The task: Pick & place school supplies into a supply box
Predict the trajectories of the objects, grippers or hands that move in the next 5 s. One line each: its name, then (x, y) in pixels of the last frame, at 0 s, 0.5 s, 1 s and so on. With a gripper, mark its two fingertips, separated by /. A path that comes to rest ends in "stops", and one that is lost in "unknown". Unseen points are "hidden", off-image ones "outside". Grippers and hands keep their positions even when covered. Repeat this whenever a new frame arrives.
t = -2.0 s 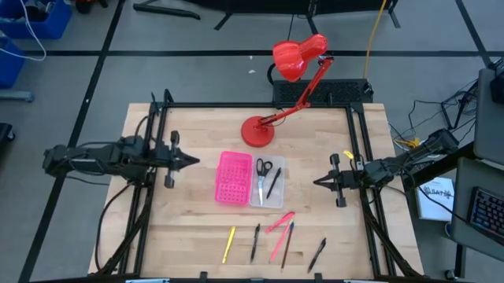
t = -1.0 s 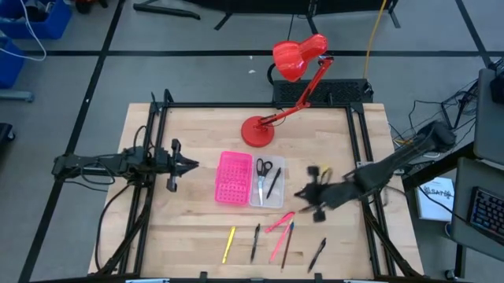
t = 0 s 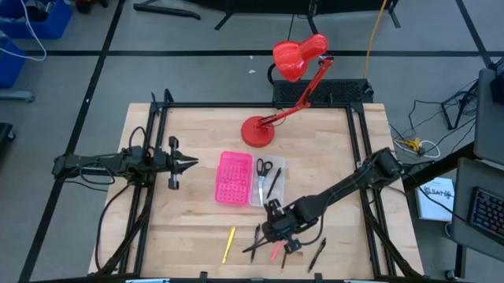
pink pen: hidden hidden (280, 222) (280, 222) hidden hidden hidden hidden (267, 186) stops
brown pencil with blue eraser: (287, 246) (287, 246) (287, 246) (291, 250) (297, 252) stops
robot's right gripper: (272, 233)/(271, 229) (275, 233)/(272, 226) (277, 228)/(274, 222) (276, 230)/(275, 229) (267, 229)/(266, 229) (259, 192)/(259, 191) (267, 175)/(266, 174) (265, 189)/(264, 189) (266, 191)/(264, 190) (262, 185)/(258, 183) (273, 197)/(272, 194)

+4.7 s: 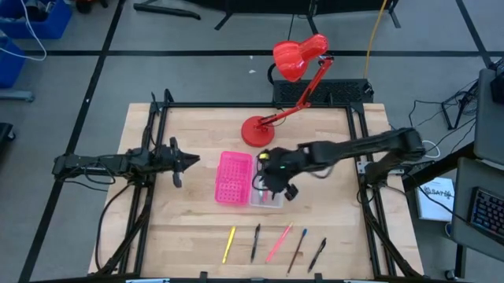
robot's left gripper: (200, 156)/(200, 159) (200, 156)/(200, 158) (199, 154)/(199, 157) (200, 157)/(200, 159) (200, 160)/(200, 162) (204, 166)/(204, 168) (206, 161)/(206, 161) (221, 201)/(221, 201) (219, 227)/(219, 228) (221, 244)/(222, 245) (228, 240)/(237, 248)
robot's right gripper: (262, 184)/(259, 180) (282, 208)/(282, 208) (298, 224)/(297, 224) (301, 224)/(301, 224) (304, 210)/(304, 210) (309, 194)/(309, 194) (314, 187)/(314, 187) (318, 196)/(318, 196) (318, 189)/(318, 189) stops

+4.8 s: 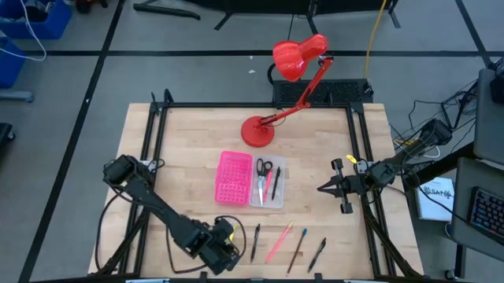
yellow pen: (228, 244) (228, 244) (228, 244) (229, 243) (230, 240) (242, 230) (258, 210) (261, 185) (269, 193) stops
robot's left gripper: (227, 243)/(233, 250) (226, 242)/(234, 249) (221, 242)/(229, 247) (222, 238)/(224, 239) (229, 239)/(230, 240) (242, 232)/(242, 233) (262, 204)/(263, 205) (260, 181)/(261, 181) (265, 180)/(268, 182) (227, 160)/(227, 162) (207, 161)/(207, 162)

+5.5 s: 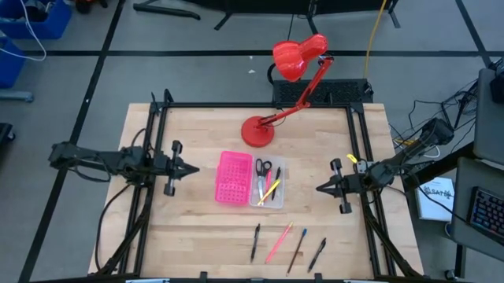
robot's left gripper: (200, 169)/(200, 170) (202, 168)/(202, 169) (200, 155)/(201, 156) (200, 154)/(201, 156) (200, 154)/(201, 156) (200, 154)/(201, 156) stops
robot's right gripper: (317, 188)/(317, 188) (314, 190)/(314, 190) (301, 187)/(301, 187) (298, 233)/(298, 233) (310, 255)/(308, 251) (316, 261)/(309, 252) (320, 255)/(314, 249) (320, 247)/(319, 246) (316, 228)/(316, 227) (304, 200)/(303, 200) (273, 182)/(272, 182)

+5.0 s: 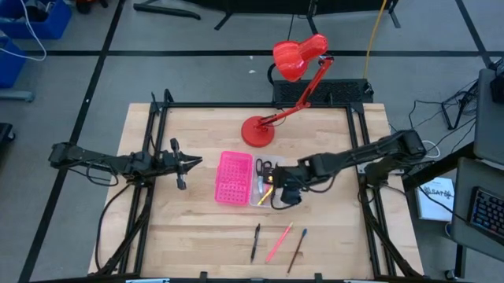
robot's left gripper: (202, 158)/(203, 160) (203, 159)/(203, 161) (203, 159)/(203, 161) (203, 159)/(203, 162) (203, 160)/(203, 162) (203, 159)/(203, 161) (202, 157)/(202, 159) (207, 157)/(207, 157) (241, 204)/(241, 204) (264, 231)/(265, 232) (254, 238)/(264, 244)
robot's right gripper: (273, 182)/(272, 182) (263, 183)/(262, 183) (265, 182)/(261, 181) (278, 177)/(277, 173) (321, 171)/(321, 171) (321, 176)/(321, 176) (321, 176)/(321, 176) (320, 176)/(320, 176) (323, 174)/(323, 174) (320, 177)/(320, 177) (320, 177)/(320, 177)

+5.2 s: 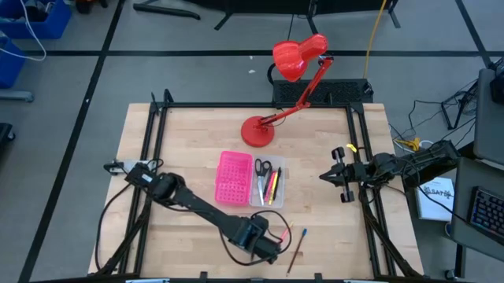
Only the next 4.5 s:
robot's left gripper: (252, 241)/(264, 249) (249, 244)/(260, 252) (245, 241)/(257, 247) (249, 241)/(258, 247) (251, 240)/(259, 246) (259, 236)/(265, 245) (264, 238)/(258, 245) (260, 246)/(254, 247) (257, 237)/(252, 237) (263, 244)/(254, 243)

